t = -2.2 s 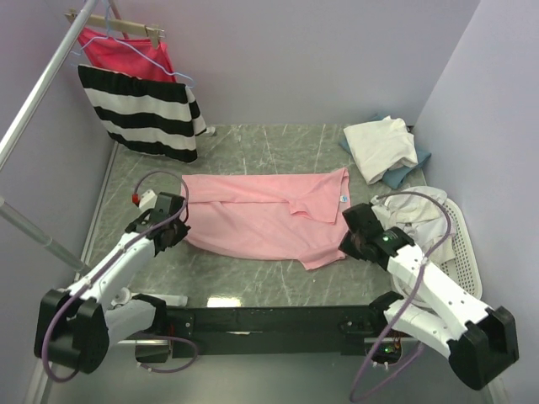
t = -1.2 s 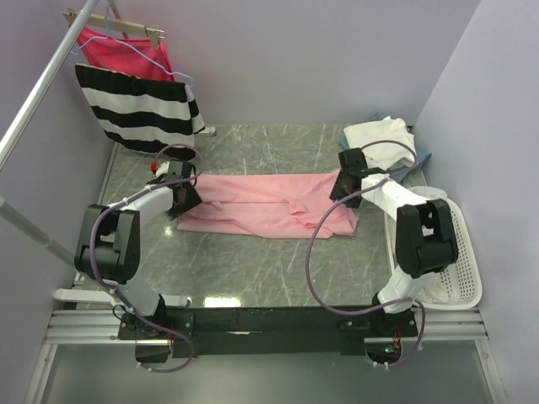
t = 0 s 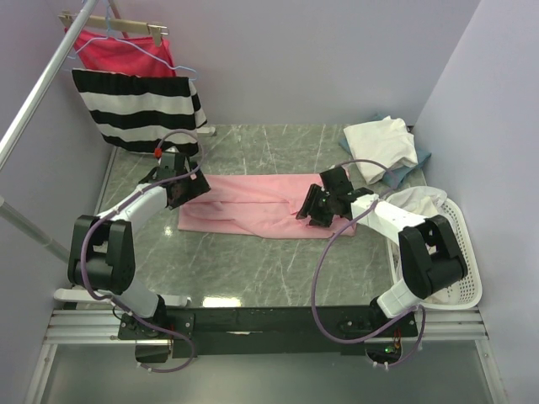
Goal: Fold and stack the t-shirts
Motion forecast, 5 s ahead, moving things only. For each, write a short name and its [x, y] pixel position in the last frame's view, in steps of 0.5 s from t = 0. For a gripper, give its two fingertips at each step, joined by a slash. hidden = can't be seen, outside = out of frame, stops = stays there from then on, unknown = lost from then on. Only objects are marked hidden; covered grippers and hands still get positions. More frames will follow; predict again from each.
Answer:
robot's left gripper: [184, 202]/[207, 189] [184, 204]/[208, 192] [185, 205]/[208, 193] [185, 206]/[209, 195] [185, 207]/[208, 195] [185, 207]/[209, 196] [185, 207]/[209, 196] [186, 209]/[209, 198] [185, 209]/[209, 198] [186, 205]/[210, 194] [188, 223]/[212, 212]
robot's right gripper: [297, 217]/[309, 223] [297, 223]/[309, 228] [304, 224]/[308, 226] [308, 200]/[308, 200] [316, 174]/[329, 177] [320, 208]/[332, 211] [315, 205]/[328, 208] [326, 201]/[326, 201] [327, 181]/[331, 182] [330, 200]/[337, 202] [339, 223]/[349, 227]

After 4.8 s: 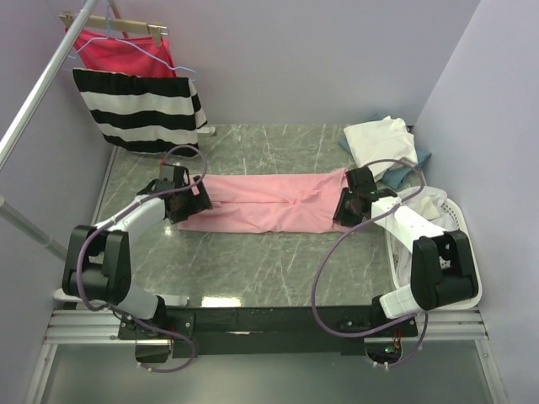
pink t-shirt: [267, 203] [267, 203] [268, 203] [274, 205] [276, 205] [278, 205] [274, 205] [270, 206] stops
robot's left gripper: [188, 217]/[212, 206] [184, 228]/[207, 215] [189, 223]/[194, 220] [178, 219]/[178, 219] [181, 222]/[197, 214] [196, 227]/[203, 223] [187, 225]/[187, 225] [168, 233]/[184, 221] [175, 202]/[194, 191] [200, 201]/[219, 193] [193, 213]/[213, 205]
robot's right gripper: [334, 220]/[341, 223] [343, 224]/[358, 230] [346, 228]/[347, 228] [359, 226]/[359, 226] [361, 228]/[361, 228] [360, 230]/[360, 230] [361, 229]/[361, 229] [359, 222]/[376, 227] [348, 200]/[365, 206] [312, 204]/[329, 208] [309, 201]/[326, 205]

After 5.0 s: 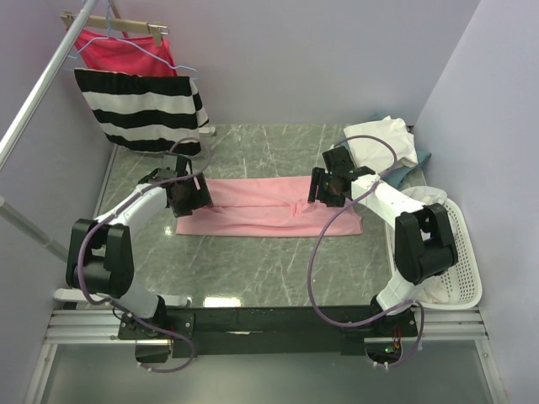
robot's left gripper: [193, 213]/[213, 205] [193, 216]/[208, 209] [198, 211]/[198, 211] [191, 214]/[205, 208] [193, 216]/[204, 211] [193, 210]/[203, 206] [196, 210]/[196, 210] [180, 216]/[198, 208] [185, 194]/[208, 185] [195, 188]/[217, 181] [204, 177]/[225, 170]
robot's right gripper: [309, 201]/[326, 205] [309, 201]/[327, 205] [309, 203]/[326, 206] [310, 203]/[327, 206] [310, 204]/[327, 207] [309, 206]/[326, 208] [309, 207]/[327, 209] [315, 205]/[332, 207] [309, 204]/[326, 207] [301, 196]/[318, 199] [310, 177]/[329, 180]

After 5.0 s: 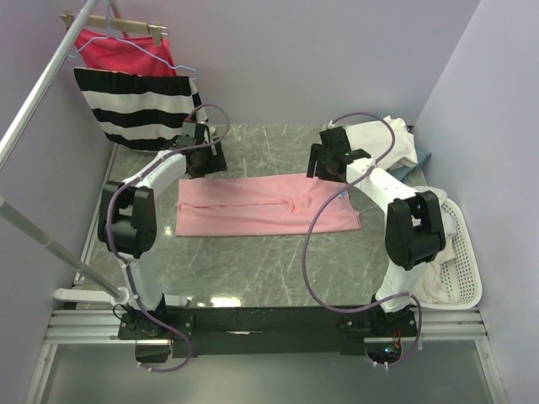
pink t-shirt: [268, 205] [269, 205] [258, 207] [259, 213] [259, 213] [258, 210] [256, 207] [261, 207] [271, 208] [275, 209] [275, 209]
robot's left gripper: [205, 176]/[226, 170] [214, 192]/[235, 189] [220, 225]/[241, 221] [229, 201]/[253, 199] [268, 162]/[283, 161] [276, 167]/[289, 166] [268, 156]/[281, 156] [265, 155]/[279, 154] [263, 154]/[279, 153] [254, 145]/[273, 145] [247, 187]/[267, 186]
robot's right gripper: [311, 176]/[329, 178] [311, 199]/[328, 202] [281, 164]/[297, 166] [288, 135]/[304, 138] [302, 180]/[320, 183] [256, 223]/[272, 222] [240, 252]/[256, 248] [252, 256]/[271, 253] [282, 263]/[304, 258] [287, 215]/[311, 212] [289, 201]/[311, 201]

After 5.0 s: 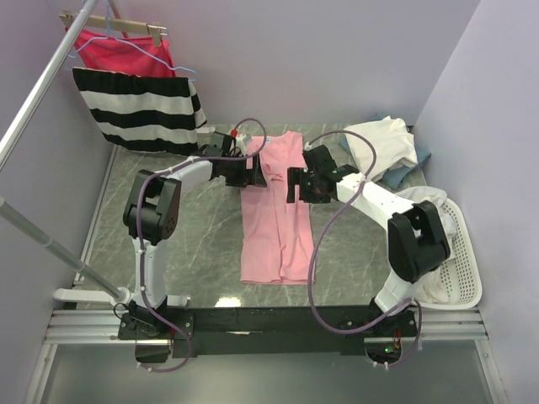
pink t-shirt: [275, 209] [271, 207] [264, 203] [264, 203] [264, 203] [264, 203] [264, 203] [264, 204] [265, 210] [265, 198] [266, 190]
robot's left gripper: [247, 187]/[267, 186] [243, 187]/[264, 188] [234, 183]/[256, 185] [223, 180]/[248, 179] [212, 236]/[238, 233] [213, 265]/[237, 260] [225, 270]/[238, 266] [233, 268]/[233, 268] [234, 281]/[234, 281] [243, 236]/[243, 236] [238, 200]/[238, 200]
robot's right gripper: [289, 201]/[311, 201] [282, 210]/[303, 211] [287, 220]/[308, 221] [291, 214]/[313, 214] [300, 251]/[316, 252] [293, 265]/[309, 266] [282, 264]/[294, 265] [292, 267]/[292, 267] [292, 278]/[292, 278] [286, 238]/[286, 238] [291, 210]/[291, 210]

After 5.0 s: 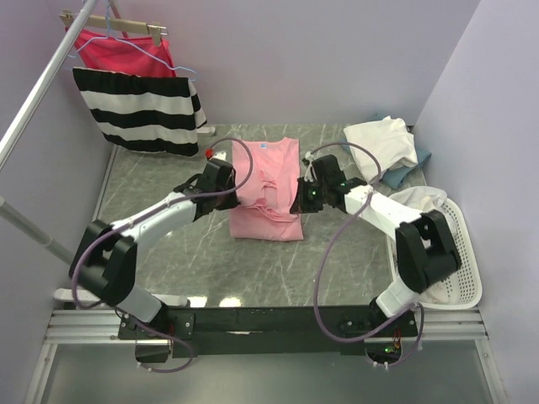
pink t-shirt: [266, 190] [267, 186] [267, 186] [267, 186] [265, 185] [265, 185] [265, 185] [266, 186] [268, 193] [269, 201] [269, 205]
robot's left gripper: [237, 201]/[237, 201] [228, 193]/[246, 190] [230, 181]/[254, 179] [247, 196]/[267, 194] [230, 190]/[253, 188] [217, 214]/[241, 212] [219, 222]/[242, 219] [232, 226]/[243, 224] [238, 229]/[238, 229] [238, 238]/[238, 238] [237, 231]/[238, 231]
robot's right gripper: [291, 211]/[291, 211] [295, 198]/[298, 198] [289, 180]/[302, 181] [277, 202]/[289, 204] [281, 203]/[293, 204] [294, 195]/[307, 196] [299, 223]/[312, 226] [289, 221]/[300, 226] [290, 226]/[290, 226] [298, 234]/[298, 234] [299, 235]/[299, 235]

